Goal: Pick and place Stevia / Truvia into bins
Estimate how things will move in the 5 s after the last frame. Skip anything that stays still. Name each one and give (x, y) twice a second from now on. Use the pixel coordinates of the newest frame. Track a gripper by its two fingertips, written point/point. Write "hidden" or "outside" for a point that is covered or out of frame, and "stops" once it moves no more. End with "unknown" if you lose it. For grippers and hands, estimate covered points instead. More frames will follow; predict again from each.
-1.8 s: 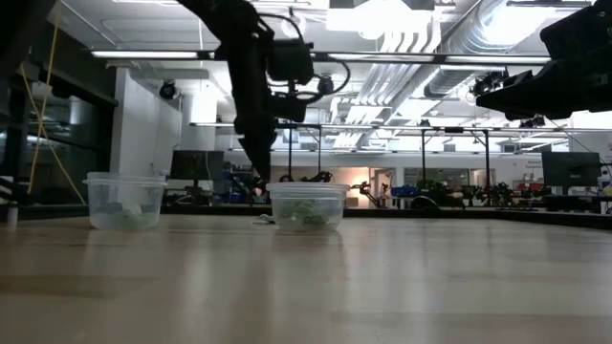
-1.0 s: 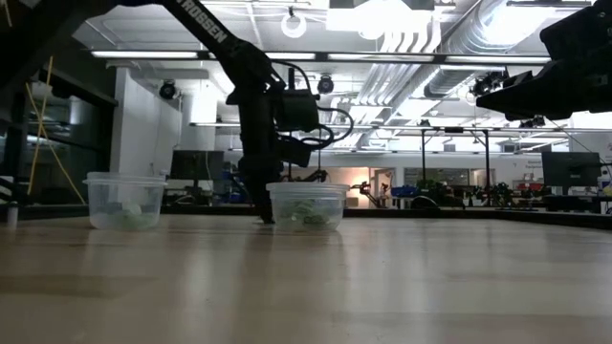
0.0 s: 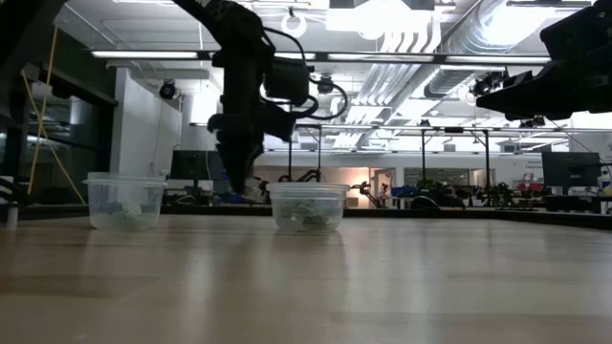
green and white sweetener packet: (253, 188) (232, 207) (223, 215) (222, 216) (222, 216) (222, 214) (219, 205) (202, 171) (181, 144) (145, 165) (141, 203)
green and white sweetener packet: (248, 196) (220, 214) (208, 221) stops
robot's left gripper: (241, 193)/(239, 193) (227, 190)/(220, 192) (237, 186)/(229, 193) (244, 190)/(232, 196) (243, 199)/(229, 206) (236, 204)/(225, 209) (227, 205)/(225, 206) (231, 148)/(229, 148) (190, 134)/(187, 134) (153, 156)/(150, 157) (159, 155)/(146, 161)

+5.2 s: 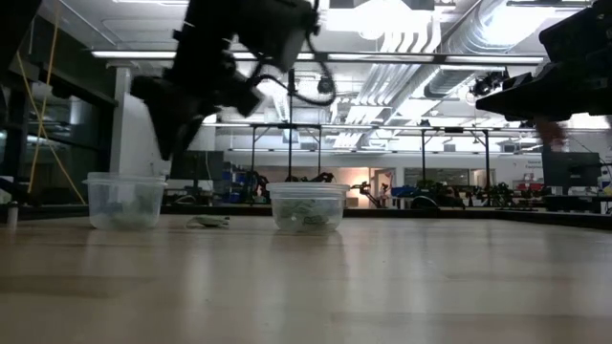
green and white sweetener packet: (208, 222) (208, 222) (207, 222) (219, 188) (172, 135) (117, 158) (110, 175) (106, 185) stops
robot's left gripper: (183, 151)/(167, 161) (223, 195)/(216, 201) (217, 224)/(208, 230) (226, 192)/(224, 193) (183, 143)/(181, 143) (131, 166)/(129, 166) (131, 175)/(120, 179) (257, 144)/(254, 145) (305, 171)/(311, 167) (317, 197)/(319, 197) (313, 211)/(315, 211)

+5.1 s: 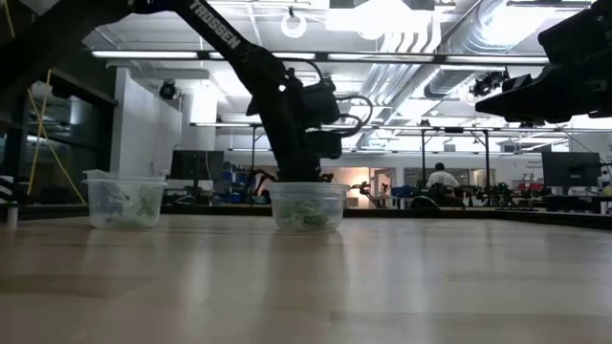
white printed sweetener packet: hidden hidden hidden (245, 143) (203, 154) (169, 156) (121, 148) (133, 199) stops
robot's left gripper: (315, 216)/(317, 217) (312, 217)/(312, 218) (314, 155)/(314, 154) (244, 127)/(243, 127) (208, 139)/(206, 139) (165, 153)/(164, 154) (119, 145)/(117, 147) (131, 154)/(124, 160) (245, 89)/(245, 87) (219, 77)/(217, 74) (153, 64)/(151, 63)

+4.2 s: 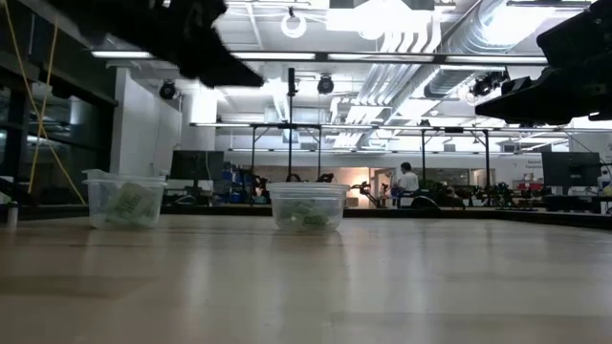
robot's left gripper: (264, 80)/(263, 76) (183, 73)/(181, 72) (141, 81)/(138, 79) (138, 92)/(131, 90) stops

